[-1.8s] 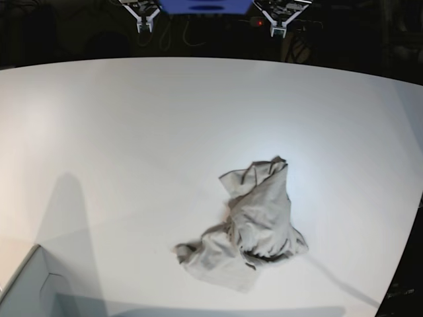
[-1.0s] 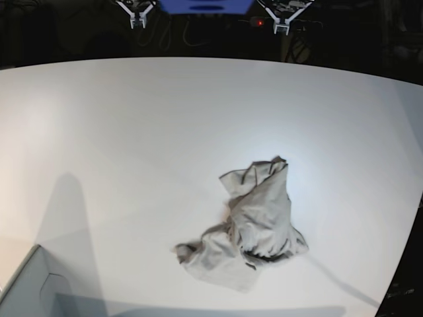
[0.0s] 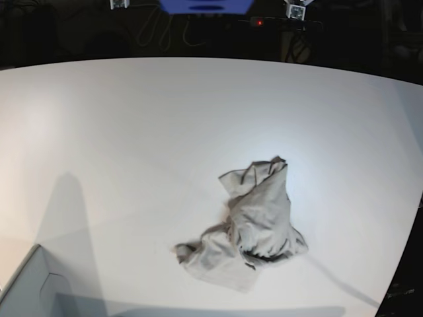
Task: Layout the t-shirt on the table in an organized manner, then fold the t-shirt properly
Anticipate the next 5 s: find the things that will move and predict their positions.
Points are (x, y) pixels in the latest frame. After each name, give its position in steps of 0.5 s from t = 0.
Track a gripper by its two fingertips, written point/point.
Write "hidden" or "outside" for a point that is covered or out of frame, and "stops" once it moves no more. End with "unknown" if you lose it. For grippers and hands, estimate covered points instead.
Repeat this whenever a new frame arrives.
grey t-shirt: (249, 230) (249, 230) (249, 230) (249, 230) (262, 221) (284, 207) (306, 193) (312, 189) (306, 193) (289, 205) (271, 217)
robot's left gripper: (289, 8)/(288, 8) (301, 62)/(297, 62) (301, 157)/(284, 156) (294, 170)/(274, 171) (277, 170)/(276, 170) (373, 170)/(372, 170) (416, 146)/(404, 155) (403, 167)/(384, 179) (355, 192)/(338, 203) (346, 228)/(345, 229) (296, 295)/(295, 296)
robot's right gripper: (132, 0)/(131, 0) (96, 49)/(95, 49) (109, 99)/(97, 99) (121, 98)/(100, 98) (122, 96)/(101, 96) (122, 96)/(102, 96) (143, 104)/(122, 106) (143, 103)/(122, 104) (142, 97)/(121, 98) (142, 97)/(121, 99) (134, 99)/(113, 100)

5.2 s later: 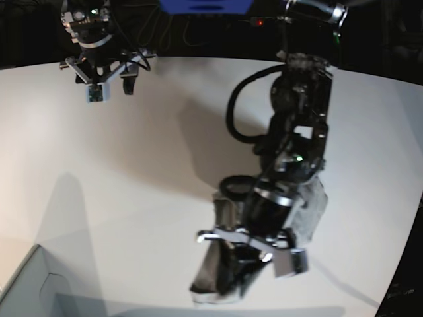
grey t-shirt: (264, 221) (235, 210) (205, 198) (187, 190) (188, 188) (188, 185) (185, 185) (183, 184) (177, 174) stops
robot's left gripper: (229, 297)/(228, 297) (146, 245)/(115, 234) (260, 226)/(237, 232) (257, 203)/(238, 209) (250, 206)/(250, 206) (247, 174)/(247, 174) (145, 116)/(145, 116) (106, 111)/(98, 98) (224, 160)/(203, 154) (230, 152)/(212, 154) (232, 165)/(217, 171)
robot's right gripper: (130, 97)/(109, 99) (115, 93)/(94, 93) (116, 99)/(95, 99) (116, 103)/(95, 103) (115, 105)/(94, 105) (102, 105)/(82, 104) (69, 104)/(50, 101) (52, 102)/(34, 97) (53, 101)/(35, 97) (69, 105)/(50, 102) (125, 102)/(104, 105)

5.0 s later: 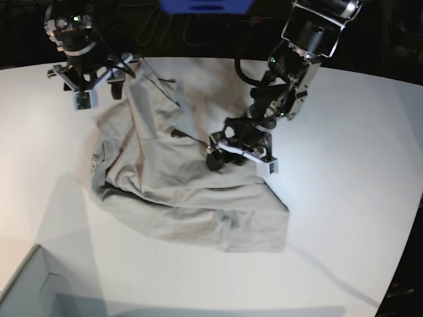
grey t-shirt: (177, 174) (189, 174) (217, 171) (248, 167) (256, 166) (256, 166) (257, 168) (259, 174) (253, 184) (252, 185) (233, 181)
robot's left gripper: (232, 165)/(216, 171) (247, 174)/(246, 174) (294, 176)/(293, 176) (325, 188)/(322, 190) (337, 183)/(330, 186) (378, 169)/(368, 183) (356, 191)/(356, 192) (341, 284)/(340, 284) (260, 291)/(239, 294) (337, 260)/(318, 269) (383, 187)/(368, 198)
robot's right gripper: (120, 102)/(99, 104) (151, 97)/(132, 100) (152, 104)/(151, 105) (116, 154)/(115, 155) (135, 140)/(134, 140) (140, 130)/(138, 131) (139, 126)/(138, 126) (129, 128)/(128, 128) (123, 118)/(122, 118) (166, 120)/(165, 121) (204, 120)/(204, 120)

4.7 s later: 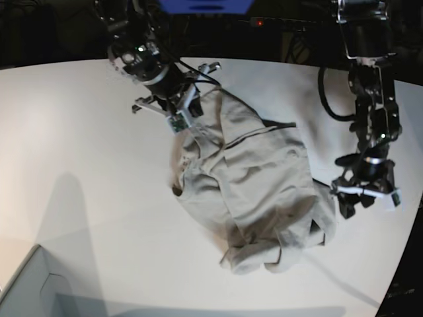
grey t-shirt: (252, 185) (216, 177) (180, 170) (159, 165) stops
robot's left gripper: (365, 216)/(348, 225) (389, 177)/(374, 188) (385, 169)/(368, 179) (376, 168)/(359, 177) (376, 168)/(359, 178) (376, 169)/(359, 178) (378, 178)/(362, 189) (375, 193)/(358, 203) (375, 192)/(358, 202) (375, 195)/(358, 205) (296, 247)/(276, 253)
robot's right gripper: (200, 119)/(199, 119) (159, 137)/(158, 137) (56, 153)/(55, 153) (113, 136)/(112, 136) (147, 106)/(130, 110) (163, 95)/(146, 100) (143, 101)/(142, 101) (141, 110)/(139, 111) (163, 113)/(144, 118) (156, 111)/(148, 114) (152, 110)/(150, 110)

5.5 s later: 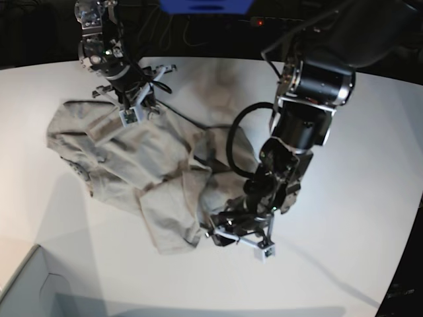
grey t-shirt: (159, 166) (159, 166) (160, 168) (176, 174) (198, 174) (200, 164) (200, 163) (200, 163) (214, 192) (231, 227) (248, 247)
robot's left gripper: (238, 242)/(219, 249) (229, 233)/(210, 241) (220, 243)/(220, 243) (287, 290)/(286, 290) (388, 206)/(388, 206) (384, 151)/(384, 151) (352, 132)/(342, 150) (339, 148)/(339, 149) (402, 220)/(401, 220) outside outside
robot's right gripper: (153, 108)/(151, 109) (153, 108)/(151, 109) (153, 108)/(151, 109) (135, 134)/(133, 135) (119, 140)/(117, 141) (125, 118)/(123, 119) (131, 110)/(129, 110) (130, 110)/(127, 110) (83, 178)/(80, 178) (36, 298)/(33, 298) outside

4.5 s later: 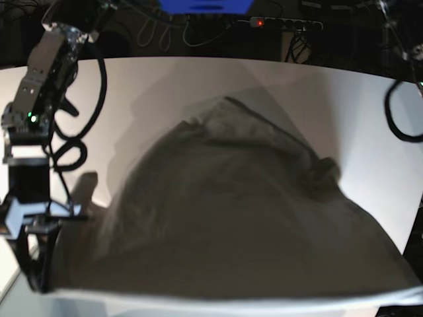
grey t-shirt: (230, 226) (247, 245) (254, 248) (254, 237) (208, 222) (191, 222) (187, 221) (186, 221) (175, 205) (164, 190) (164, 190)
robot's left gripper: outside outside outside (415, 295)/(414, 296) outside outside (363, 257)/(350, 269) (376, 227)/(364, 239) (374, 224)/(362, 237) (316, 200)/(304, 212) (318, 178)/(304, 188)
robot's right gripper: (39, 291)/(36, 291) outside outside outside outside outside (122, 261)/(101, 259) (191, 178)/(170, 181) (164, 164)/(161, 164) (123, 132)/(121, 132) (124, 133)/(122, 133)

